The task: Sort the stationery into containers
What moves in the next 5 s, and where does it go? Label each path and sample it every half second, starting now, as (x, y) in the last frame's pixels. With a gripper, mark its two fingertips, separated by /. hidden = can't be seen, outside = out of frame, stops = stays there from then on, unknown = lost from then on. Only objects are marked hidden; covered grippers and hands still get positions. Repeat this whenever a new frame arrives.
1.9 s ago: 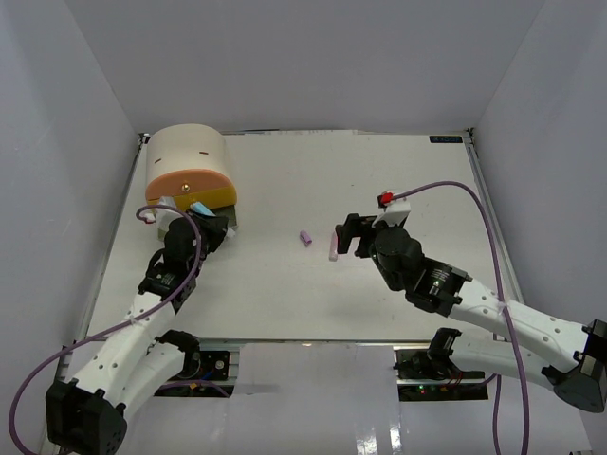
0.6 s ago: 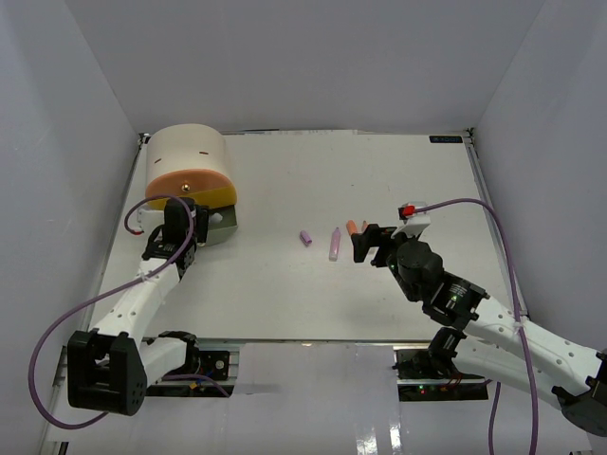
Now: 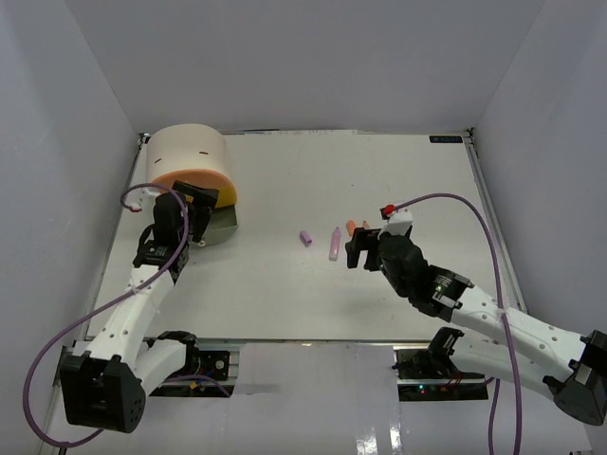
purple highlighter: (335, 244) (335, 244) hidden hidden hidden hidden hidden (300, 225) stops
robot's left gripper: (204, 217)/(216, 191) (204, 221)/(231, 215) (208, 229)/(235, 227) (209, 229)/(236, 227) (209, 229)/(236, 227) (217, 231)/(242, 229) (244, 231)/(263, 226) (281, 226)/(301, 223) (299, 223)/(317, 221) (307, 220)/(316, 219) (312, 222)/(315, 222)
robot's right gripper: (347, 244)/(378, 241) (325, 254)/(357, 249) (322, 262)/(348, 260) (325, 259)/(346, 258) (326, 253)/(342, 253) (337, 257)/(344, 257) (312, 253)/(319, 251) (297, 241)/(304, 238) (301, 239)/(308, 237) stops

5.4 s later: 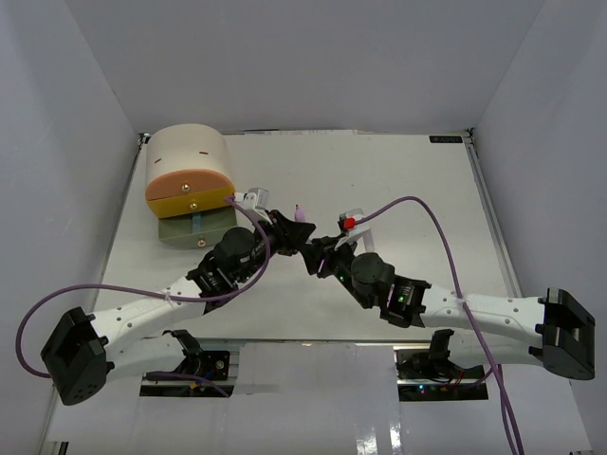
purple highlighter: (301, 226) (275, 220) (246, 222) (249, 238) (251, 238) (260, 239) (270, 239) (276, 237) (272, 233) stops
purple highlighter cap: hidden (305, 238) (305, 238) hidden (305, 235) (306, 215) (306, 195) (294, 192) (282, 197) (272, 206) (267, 212)
robot's left gripper: (310, 224)/(313, 224) (278, 211)/(282, 211) (254, 221)/(258, 223) (258, 233)/(262, 236) (258, 234)/(262, 237) (266, 237)/(269, 240) (277, 238)/(280, 242) (290, 234)/(292, 239) (286, 232)/(287, 237) stops
robot's right gripper: (299, 244)/(312, 239) (305, 267)/(334, 255) (300, 237)/(327, 225) (295, 246)/(313, 234) (297, 241)/(310, 232) (306, 238)/(311, 235) (305, 189)/(311, 184) (290, 193)/(294, 187) (279, 204)/(281, 196) (270, 211)/(270, 204) (265, 217)/(265, 210)

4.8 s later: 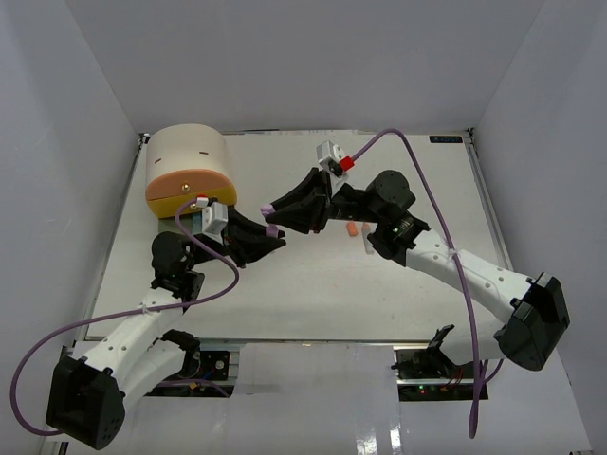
purple highlighter cap: (267, 210) (265, 216) (263, 220) (263, 224) (264, 227) (264, 227) (266, 229) (268, 230) hidden hidden hidden
robot's right gripper: (265, 215)/(265, 207) (263, 220)/(263, 213) (260, 225)/(260, 218) (261, 228)/(261, 220) (259, 237)/(258, 226) (261, 249)/(259, 224) (274, 255)/(277, 219) (265, 235)/(268, 196) (255, 230)/(256, 208) (253, 228)/(253, 220) (253, 232)/(253, 225)

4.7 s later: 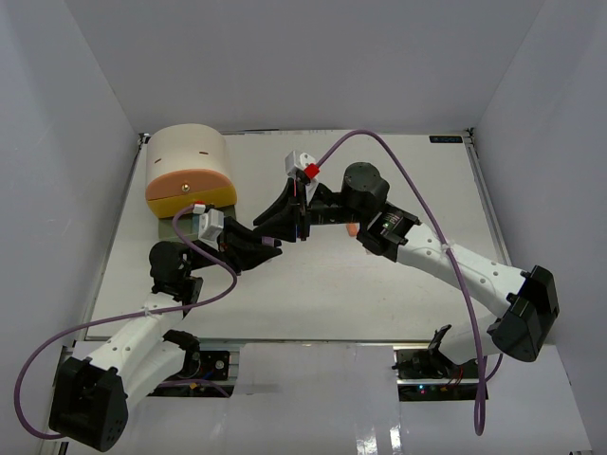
purple highlighter: (268, 242) (269, 243) (271, 240) (272, 237) (271, 233) (271, 232) (268, 243) (267, 254) (267, 253) (265, 249) (266, 246)
robot's left gripper: (281, 244)/(282, 249) (283, 246)/(283, 251) (284, 243)/(284, 248) (286, 239)/(285, 244) (285, 236)/(285, 241) (285, 234)/(285, 239) (281, 245)/(281, 250) (279, 258)/(280, 263) (279, 257)/(280, 262) (278, 251)/(278, 256) (278, 247)/(279, 251)
robot's right gripper: (253, 229)/(253, 221) (253, 232)/(253, 225) (256, 230)/(257, 222) (257, 227)/(257, 220) (255, 225)/(256, 218) (254, 225)/(255, 217) (253, 234)/(253, 226) (253, 247)/(253, 240) (251, 245)/(252, 237) (250, 248)/(251, 233) (249, 244)/(252, 212)

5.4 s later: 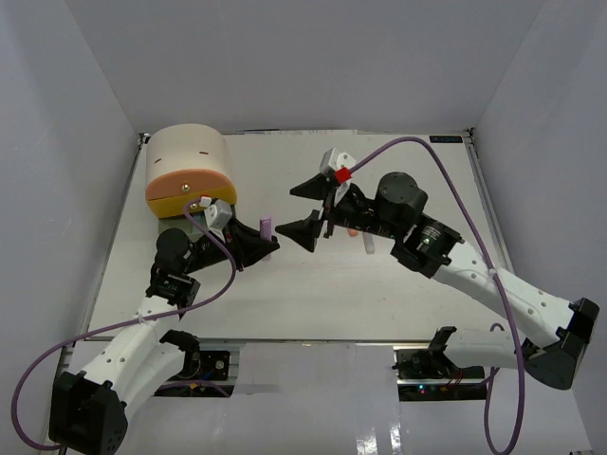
purple highlighter: (266, 239) (233, 223) (209, 217) (202, 219) (197, 221) hidden hidden hidden hidden hidden hidden
purple highlighter cap: (266, 226) (224, 211) (195, 207) hidden hidden hidden hidden hidden hidden hidden hidden
robot's left gripper: (277, 239)/(279, 243) (238, 217)/(244, 214) (209, 216)/(212, 211) (199, 221)/(200, 215) (197, 223)/(198, 213) (198, 226)/(200, 208) (199, 207)/(224, 196) (213, 222)/(239, 221) (217, 223)/(242, 222) (217, 223)/(243, 223) (231, 225)/(252, 225)
robot's right gripper: (275, 225)/(289, 191) (330, 229)/(357, 209) (345, 239)/(373, 223) (348, 244)/(376, 228) (348, 248)/(376, 232) (350, 249)/(378, 234) (360, 248)/(392, 242) (363, 249)/(384, 246) (364, 255)/(380, 252) (364, 249)/(375, 247) (368, 247)/(376, 245)

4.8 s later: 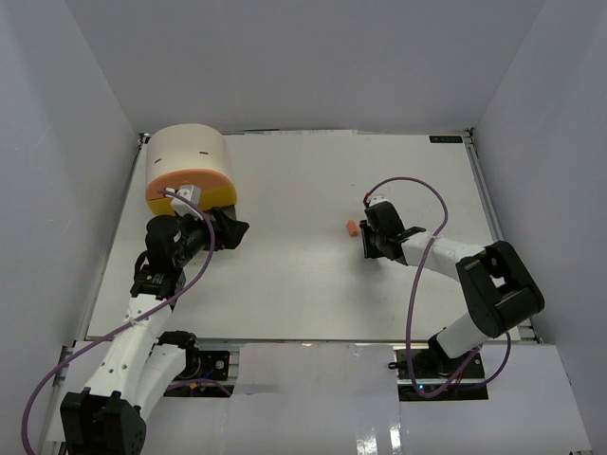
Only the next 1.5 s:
robot's left gripper: (223, 223)/(247, 224) (242, 226)/(260, 223) (283, 221)/(303, 219) (306, 216)/(326, 216)
robot's right gripper: (367, 249)/(374, 248) (351, 240)/(359, 238) (320, 240)/(328, 236) (316, 239)/(324, 235)

